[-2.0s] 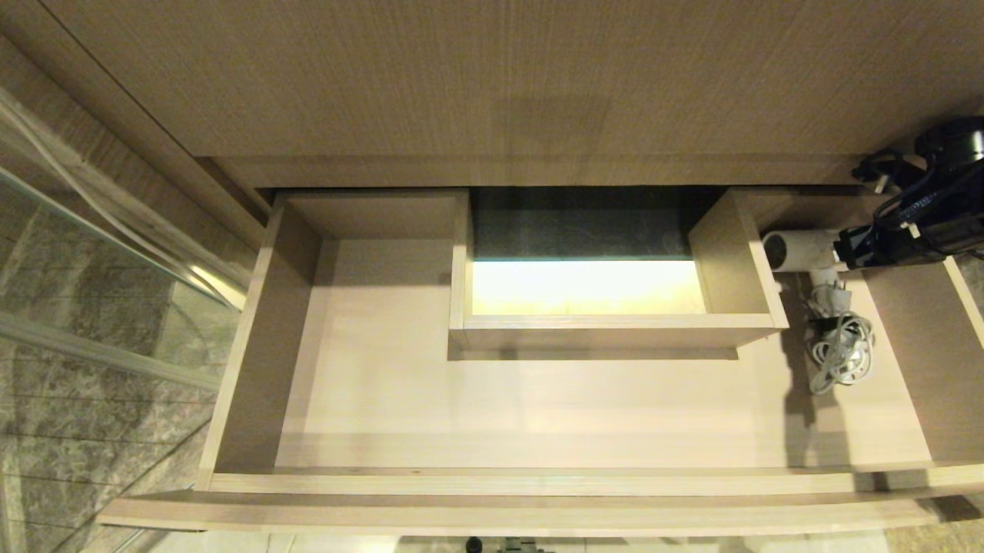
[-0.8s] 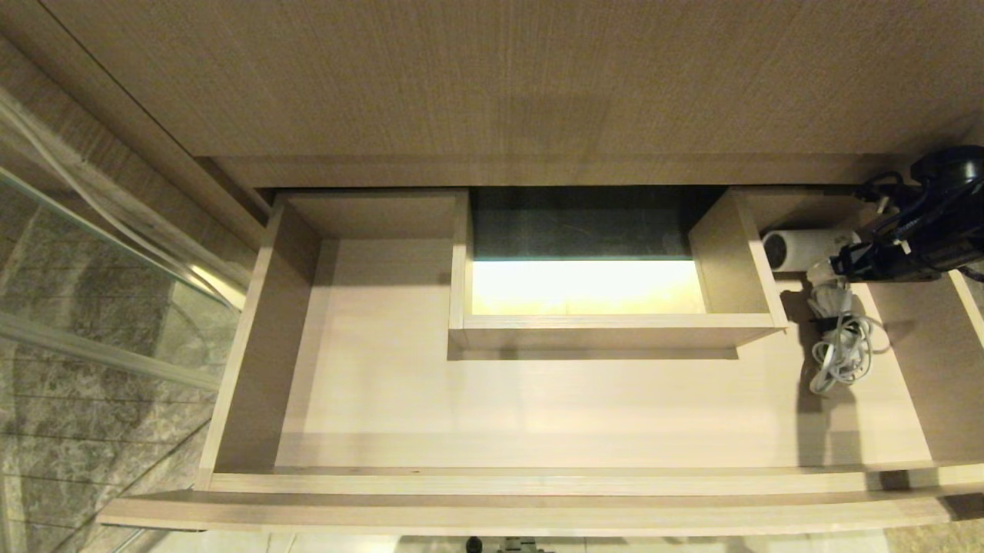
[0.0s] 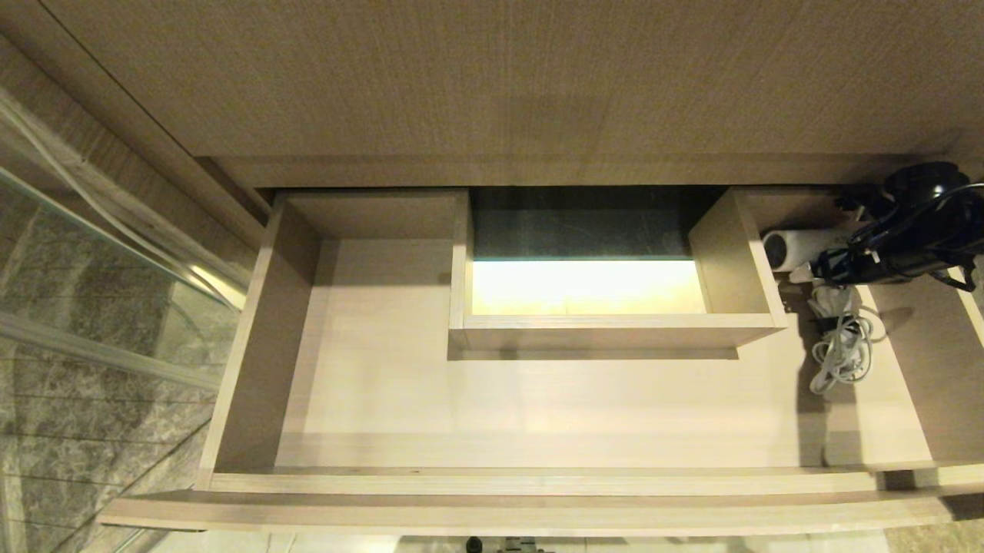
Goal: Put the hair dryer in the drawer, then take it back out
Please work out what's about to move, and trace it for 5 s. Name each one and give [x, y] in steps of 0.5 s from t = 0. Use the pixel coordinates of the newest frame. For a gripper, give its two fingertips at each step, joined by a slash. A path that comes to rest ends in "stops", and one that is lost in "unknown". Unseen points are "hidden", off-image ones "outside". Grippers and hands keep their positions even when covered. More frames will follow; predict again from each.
white hair dryer with bundled cord: [827, 293] [827, 293] [827, 293] [827, 293] [829, 291] [833, 287] [846, 278] [856, 273] [878, 286] [909, 308] [924, 318]
robot's right gripper: [796, 269]/[862, 266] [791, 271]/[855, 268] [785, 271]/[849, 269] [790, 273]/[830, 272] [797, 278]/[818, 277] [813, 258]/[834, 257] [828, 247]/[851, 245] [840, 234]/[863, 230] [867, 225]/[892, 221] [893, 271]/[918, 265] [906, 286]/[932, 280]

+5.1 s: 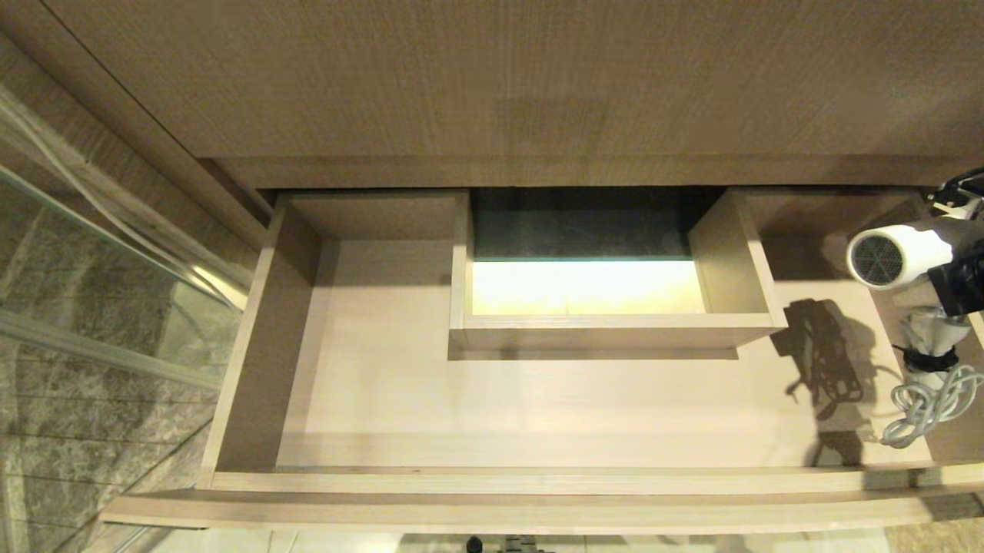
white hair dryer with bundled cord: [924, 320] [950, 318] [964, 374] [977, 435] [979, 431] [979, 411] hidden hidden hidden hidden hidden
robot's right gripper: [909, 286]/[935, 279] [939, 276]/[966, 266] outside outside outside outside outside outside outside stops

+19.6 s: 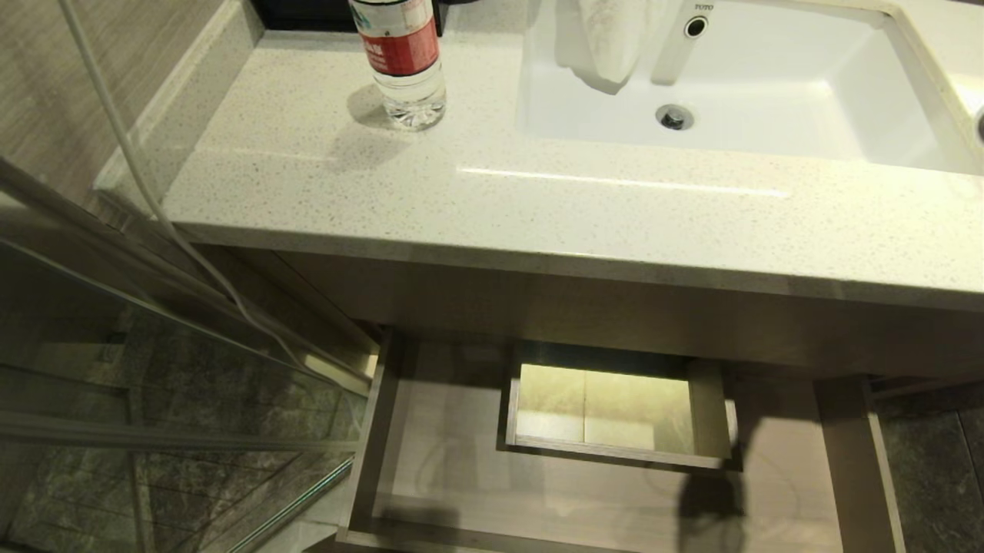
white hair dryer with bundled cord: [981, 126] [979, 116] [977, 106] [976, 104] [976, 104] [976, 104] [976, 104] [968, 91] [912, 77] [895, 74] [895, 74]

